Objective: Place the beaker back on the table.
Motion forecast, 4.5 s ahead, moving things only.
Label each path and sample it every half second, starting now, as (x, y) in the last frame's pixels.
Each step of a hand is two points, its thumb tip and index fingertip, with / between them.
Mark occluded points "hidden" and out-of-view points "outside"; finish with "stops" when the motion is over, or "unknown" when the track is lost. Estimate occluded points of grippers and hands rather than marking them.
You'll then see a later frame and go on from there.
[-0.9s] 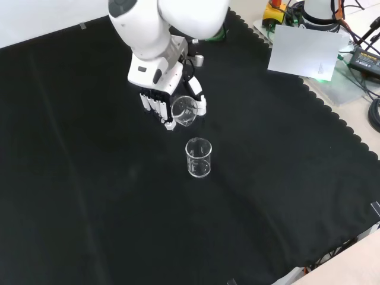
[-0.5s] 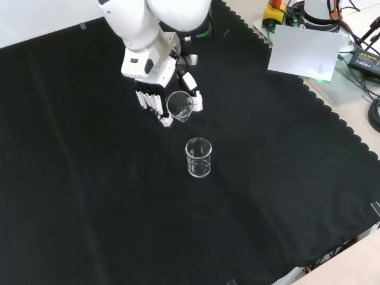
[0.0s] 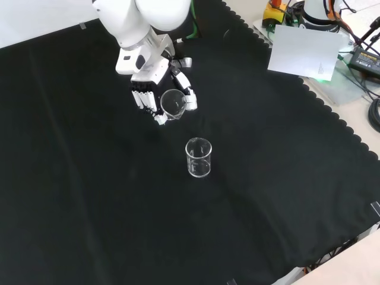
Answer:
clear glass beaker: (173, 105) (175, 110) (177, 115) (179, 120) (179, 122) (178, 123) (176, 123) stops
white five-fingered robot hand: (191, 107)/(163, 121) (192, 112)/(165, 125) (194, 116)/(167, 129) (196, 121)/(169, 132) (196, 122)/(170, 134) (195, 123)/(168, 135) (193, 124)/(167, 135) (192, 124)/(166, 134) (190, 122)/(162, 132) (190, 115)/(156, 127)

